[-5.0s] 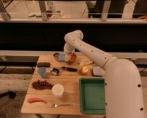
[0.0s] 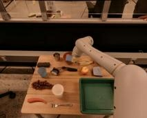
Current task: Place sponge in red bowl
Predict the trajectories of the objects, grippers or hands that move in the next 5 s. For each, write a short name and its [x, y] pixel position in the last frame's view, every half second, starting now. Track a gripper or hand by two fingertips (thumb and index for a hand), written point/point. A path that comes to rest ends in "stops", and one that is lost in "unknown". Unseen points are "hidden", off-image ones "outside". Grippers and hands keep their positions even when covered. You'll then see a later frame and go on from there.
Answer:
blue sponge: [71, 58] [71, 59] [70, 58] [69, 57] [68, 55] [68, 54] [68, 53] [68, 53] [67, 52] [69, 55] [70, 57]
human hand: [138, 18]/[143, 19] [138, 18]/[143, 19] [138, 18]/[143, 19] [138, 18]/[143, 19] [138, 18]/[143, 19] [138, 18]/[143, 19] [138, 18]/[143, 19] [138, 18]/[143, 19] [137, 16]/[140, 18] [135, 13]/[137, 16] [134, 10]/[135, 13]
robot's right gripper: [72, 58]/[72, 56] [72, 58]/[72, 56] [71, 56]/[71, 56] [70, 55]/[70, 55] [70, 54]/[70, 53] [69, 53]/[69, 52] [70, 52]/[70, 51] [69, 54]/[69, 49] [70, 58]/[68, 45] [69, 57]/[68, 45] [69, 57]/[68, 44]

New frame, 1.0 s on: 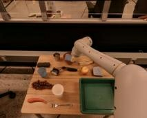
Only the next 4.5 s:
blue sponge: [70, 58] [69, 57] [68, 55] [68, 54] [68, 53] [68, 53] [67, 52] [69, 55] [70, 57] [70, 57]
human hand: [138, 18]/[143, 19] [138, 18]/[143, 19] [138, 18]/[143, 19] [138, 18]/[143, 19] [138, 18]/[143, 19] [138, 18]/[143, 19] [137, 16]/[140, 18] [135, 13]/[137, 16] [134, 10]/[135, 13] [137, 11]/[139, 14]
robot's right gripper: [71, 56]/[71, 56] [70, 55]/[70, 55] [70, 54]/[70, 53] [69, 53]/[69, 52] [70, 52]/[70, 51] [69, 54]/[69, 49] [70, 58]/[68, 45] [69, 57]/[68, 45] [69, 57]/[68, 44] [70, 55]/[69, 41]

